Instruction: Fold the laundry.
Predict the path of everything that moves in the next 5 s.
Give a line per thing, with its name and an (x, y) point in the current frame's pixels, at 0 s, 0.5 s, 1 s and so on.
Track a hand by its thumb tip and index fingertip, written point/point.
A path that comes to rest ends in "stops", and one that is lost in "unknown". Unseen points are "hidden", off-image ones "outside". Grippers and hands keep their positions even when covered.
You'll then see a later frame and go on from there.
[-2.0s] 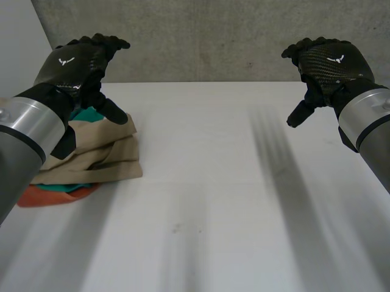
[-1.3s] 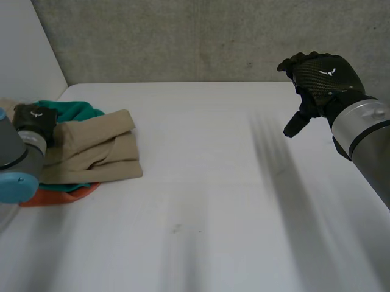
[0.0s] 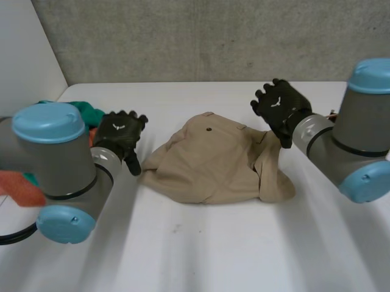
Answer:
khaki shorts: (218, 162) (228, 174) (219, 182) (199, 186) (179, 190) (171, 192) (171, 192) (169, 176) (180, 158) (200, 145) (209, 156)
left robot hand: (136, 172)/(145, 119) (150, 174)/(158, 131) (155, 165)/(162, 124) (154, 148)/(162, 103) (153, 131)/(161, 83) (136, 190)/(148, 137) (138, 256)/(152, 204) (136, 201)/(148, 163) (138, 121)/(147, 89) (152, 65)/(160, 30) (149, 112)/(161, 60)
right robot hand: (286, 145)/(253, 105) (311, 196)/(275, 165) (306, 207)/(274, 181) (282, 191)/(258, 166) (258, 175)/(241, 152) (245, 168)/(231, 143) (243, 167)/(229, 140) (257, 152)/(237, 121) (261, 120)/(243, 87) (254, 85)/(245, 51) (279, 128)/(260, 86)

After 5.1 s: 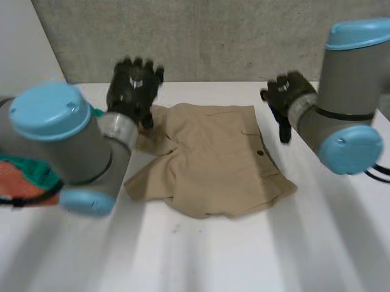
khaki shorts: (210, 159) (210, 159) (212, 157) (210, 156) (204, 158) (203, 159) (203, 159) (204, 159) (201, 156) (198, 155) (207, 172)
left robot hand: (148, 127)/(160, 70) (157, 229)/(168, 197) (178, 193)/(185, 161) (177, 181)/(185, 161) (149, 183)/(166, 151) (129, 206)/(139, 174) (134, 222)/(141, 195) (142, 202)/(147, 181) (129, 182)/(133, 166) (111, 174)/(116, 156) (108, 218)/(126, 187)
right robot hand: (285, 141)/(263, 96) (282, 226)/(253, 182) (280, 220)/(256, 181) (278, 196)/(264, 173) (280, 205)/(263, 172) (280, 208)/(264, 177) (278, 211)/(262, 180) (276, 215)/(260, 184) (274, 213)/(258, 183) (276, 209)/(261, 182) (308, 211)/(285, 187)

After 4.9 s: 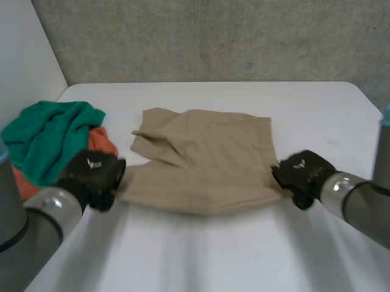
khaki shorts: (204, 164) (219, 205) (213, 212) (213, 213) (213, 213) (213, 213) (211, 212) (212, 209) (217, 203) (219, 200) (220, 187)
left robot hand: (107, 206)/(119, 182) (115, 266)/(152, 205) (131, 185)/(148, 151) (151, 182)/(165, 156) (158, 177)/(171, 151) (151, 178)/(162, 160) (136, 188)/(149, 168) (130, 220)/(146, 190) (131, 270)/(152, 223) (138, 265)/(158, 221) (153, 205)/(171, 168)
right robot hand: (300, 205)/(280, 181) (339, 235)/(303, 208) (333, 246)/(298, 216) (331, 250)/(297, 219) (331, 252)/(297, 220) (332, 252)/(298, 221) (332, 252)/(297, 220) (329, 246)/(297, 214) (323, 231)/(298, 200) (321, 224)/(298, 194) (315, 193)/(296, 163)

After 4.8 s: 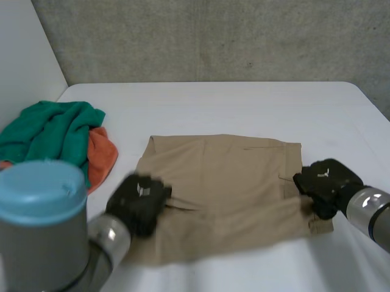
khaki shorts: (221, 196) (220, 174) (219, 161) (218, 162) (214, 164) (209, 166) (205, 169) (205, 172) (204, 172) (203, 173) (207, 169)
left robot hand: (146, 232)/(166, 198) (163, 165)/(179, 124) (168, 143)/(182, 96) (155, 179)/(167, 124) (142, 172)/(152, 116) (128, 166)/(137, 108) (130, 151)/(138, 91) (172, 163)/(181, 112) (182, 166)/(198, 116) (184, 154)/(212, 97) (188, 153)/(225, 90)
right robot hand: (322, 215)/(299, 186) (306, 159)/(292, 129) (299, 147)/(290, 116) (296, 192)/(283, 157) (253, 191)/(234, 160) (211, 191)/(184, 163) (188, 178)/(161, 142) (223, 167)/(209, 118) (245, 173)/(234, 126) (246, 186)/(238, 137) (240, 196)/(235, 153)

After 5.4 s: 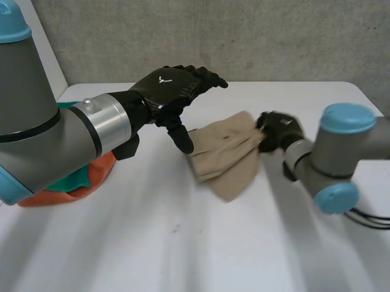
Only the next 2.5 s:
khaki shorts: (227, 152) (315, 129) (359, 127) stops
left robot hand: (188, 150)/(225, 85) (191, 151)/(227, 86) (194, 155)/(231, 89) (143, 137)/(171, 76) (81, 110)/(93, 55) (119, 119)/(132, 62)
right robot hand: (262, 148)/(259, 126) outside outside outside (261, 171)/(238, 120) (268, 193)/(242, 141)

